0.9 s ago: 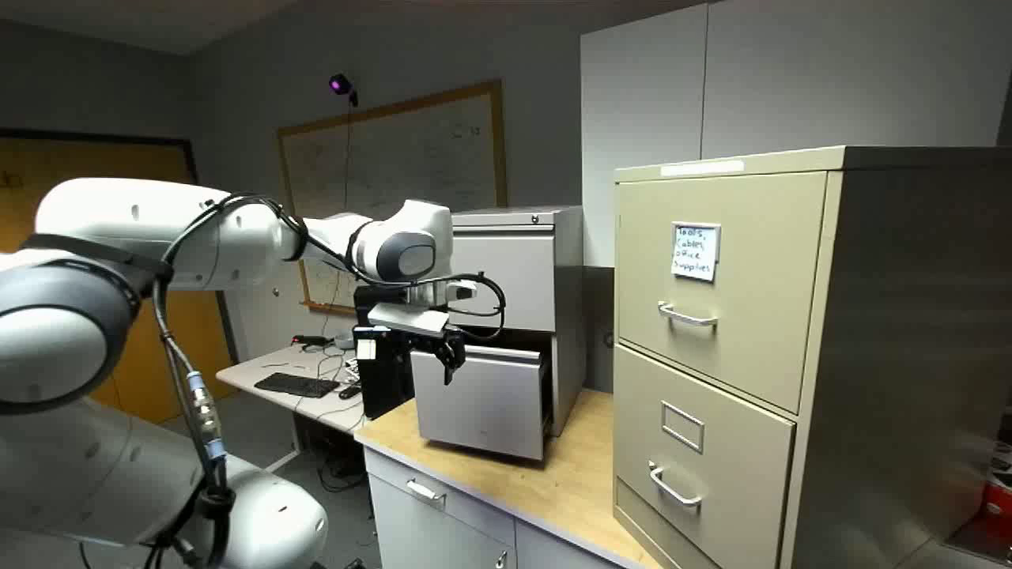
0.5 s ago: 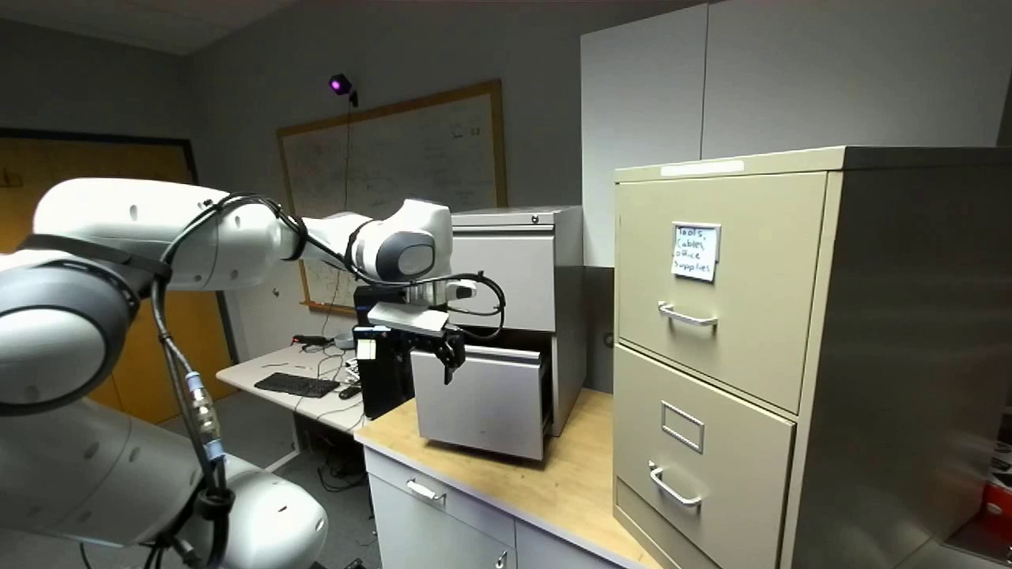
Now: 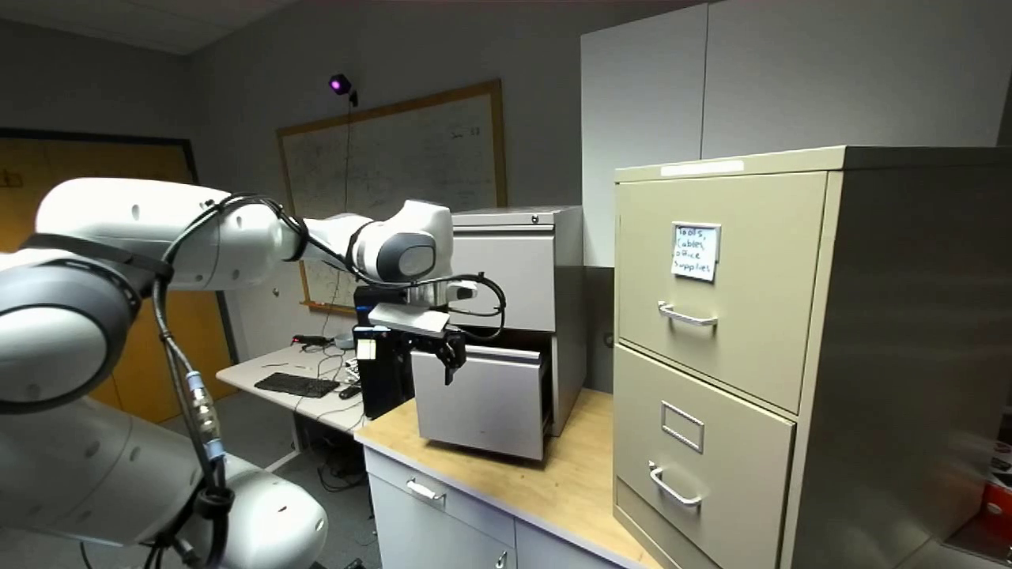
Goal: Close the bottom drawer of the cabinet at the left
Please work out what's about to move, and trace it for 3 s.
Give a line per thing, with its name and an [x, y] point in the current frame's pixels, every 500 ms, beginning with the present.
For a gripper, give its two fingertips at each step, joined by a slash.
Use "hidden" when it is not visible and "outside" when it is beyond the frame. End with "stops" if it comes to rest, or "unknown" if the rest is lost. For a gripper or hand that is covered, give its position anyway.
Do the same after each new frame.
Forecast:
grey cabinet drawer: [481, 401] [481, 401] [481, 401] [481, 401] [482, 399] [487, 392] [493, 384]
gripper: [449, 382]/[410, 373] [458, 381]/[425, 372] [469, 383]/[450, 374] [476, 382]/[475, 382] [488, 377]/[487, 377] [485, 359]/[485, 358] [487, 344]/[487, 344]

